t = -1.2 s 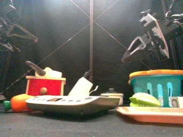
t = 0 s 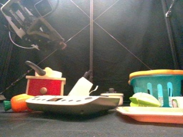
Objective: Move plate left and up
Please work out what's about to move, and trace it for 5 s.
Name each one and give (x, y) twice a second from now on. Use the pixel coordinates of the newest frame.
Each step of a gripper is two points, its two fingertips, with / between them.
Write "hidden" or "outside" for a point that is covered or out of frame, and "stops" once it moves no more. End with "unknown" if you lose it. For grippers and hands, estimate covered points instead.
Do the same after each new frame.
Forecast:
orange toy carrot: (21, 103) (21, 103) (21, 103) (21, 103) (21, 103) (21, 103) (21, 103) (19, 103) (12, 103) (6, 102) (4, 102)
left gripper: (66, 46)/(63, 49) (56, 52)/(53, 54) (47, 58)/(43, 60) (49, 62)/(45, 64) (53, 64)/(50, 66) (51, 75)/(48, 76) (44, 90)/(42, 90) (46, 94)/(43, 94) (45, 96)/(43, 96) (45, 98)/(42, 97) (44, 98)/(42, 98)
right gripper: outside outside (155, 74)/(161, 82) (152, 73)/(158, 79) (149, 71)/(154, 75) (139, 77)/(143, 79) (127, 90)/(130, 92) (125, 96)/(128, 97) (124, 98)/(126, 99) (122, 99)/(124, 100) (121, 100)/(124, 101)

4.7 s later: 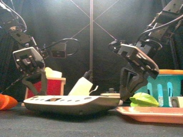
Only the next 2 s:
black and white hot plate: (72, 105) (72, 105) (72, 105) (72, 105) (76, 105)
right gripper: (121, 99)/(124, 100) (121, 100)/(124, 101) (121, 101)/(124, 102) (116, 99)/(118, 100) (113, 97)/(115, 98)

